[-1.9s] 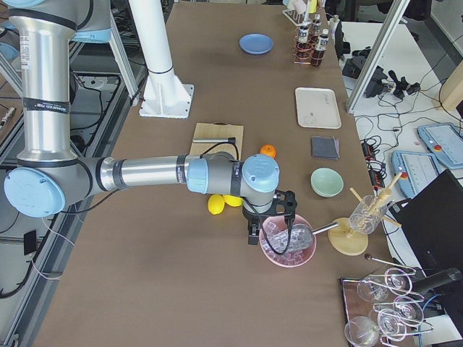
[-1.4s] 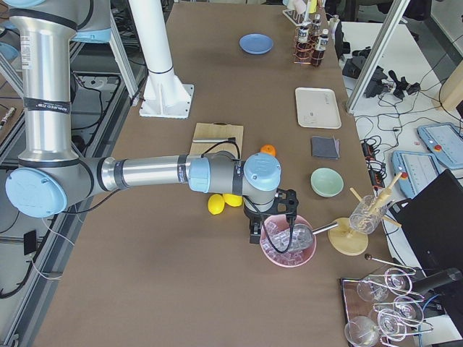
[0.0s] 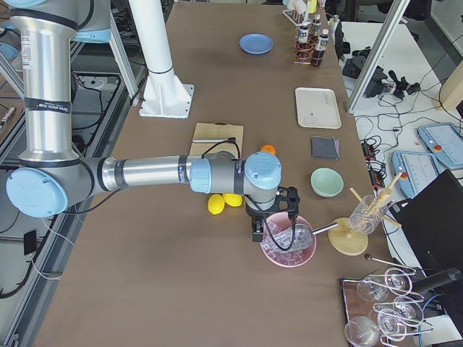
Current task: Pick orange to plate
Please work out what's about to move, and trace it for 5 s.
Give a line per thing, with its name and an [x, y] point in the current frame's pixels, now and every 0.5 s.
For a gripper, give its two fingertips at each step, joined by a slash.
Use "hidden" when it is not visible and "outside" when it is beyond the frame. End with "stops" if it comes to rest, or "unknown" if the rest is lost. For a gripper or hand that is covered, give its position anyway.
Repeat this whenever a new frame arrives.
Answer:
robot's left gripper: outside outside outside outside outside outside outside outside/[264, 1] [265, 11]/[263, 15] [262, 21]/[259, 25] [260, 29]/[256, 34]
robot's right gripper: [257, 210]/[257, 236] [257, 209]/[257, 235] [257, 208]/[258, 234] [257, 208]/[258, 234] [257, 208]/[257, 234] [257, 207]/[257, 233] [257, 204]/[257, 230] [264, 196]/[264, 221] [274, 180]/[273, 203] [277, 173]/[276, 195] [278, 169]/[277, 191]

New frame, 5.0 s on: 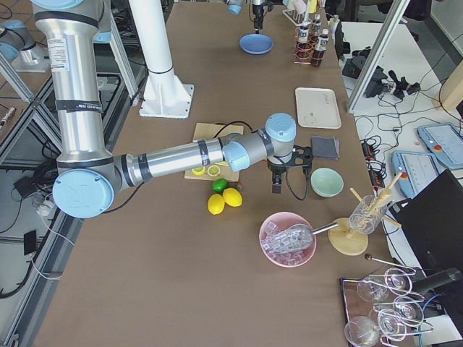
blue plate: [256, 44] [255, 45] [254, 45] [254, 45] [256, 47] [256, 63] [253, 79] [245, 96] [243, 102] stops
robot's left gripper: [260, 30]/[256, 34] [258, 33]/[254, 37] [257, 36]/[255, 38] [257, 38]/[256, 38] [259, 36]/[259, 36] [255, 53]/[255, 53] [251, 72]/[251, 72] [242, 85]/[242, 85] [241, 88]/[241, 89] [244, 80]/[244, 86] [245, 78]/[246, 84]
robot's right gripper: [278, 169]/[277, 190] [280, 166]/[278, 187] [281, 165]/[279, 186] [281, 163]/[280, 184] [284, 153]/[283, 173] [283, 142]/[281, 161] [281, 141]/[279, 159] [279, 139]/[277, 156] [276, 136]/[274, 153] [270, 137]/[269, 153] [266, 143]/[266, 158]

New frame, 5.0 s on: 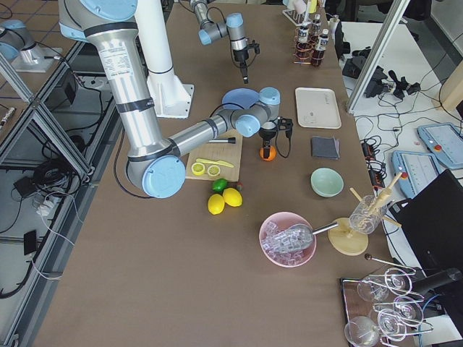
orange fruit: [268, 153] [268, 153] [268, 147] [268, 140] [266, 132] [256, 114] [246, 101] [241, 100] stops
robot's left gripper: [245, 78]/[246, 84] [245, 78]/[246, 84] [245, 78]/[246, 84] [247, 76]/[248, 81] [257, 60]/[255, 66] [262, 44]/[258, 52] [261, 36]/[259, 44] [263, 26]/[259, 34] [262, 23]/[259, 31] [263, 18]/[260, 26] outside/[260, 6]
robot's right gripper: [266, 143]/[266, 157] [267, 143]/[266, 157] [268, 147]/[268, 161] [267, 144]/[267, 155] [267, 120]/[267, 131] [256, 102]/[255, 112] [242, 96]/[241, 106] [240, 98]/[240, 107] [242, 95]/[240, 106] [247, 88]/[244, 100] [259, 98]/[258, 112]

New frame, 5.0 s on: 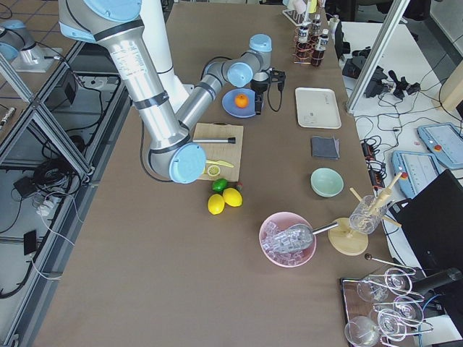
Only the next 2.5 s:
robot's left gripper: outside/[260, 5] outside stops
robot's right gripper: [259, 100]/[258, 114] [264, 141]/[267, 159] [255, 208]/[256, 234] [241, 232]/[239, 260] [243, 232]/[241, 260] [245, 231]/[243, 259]

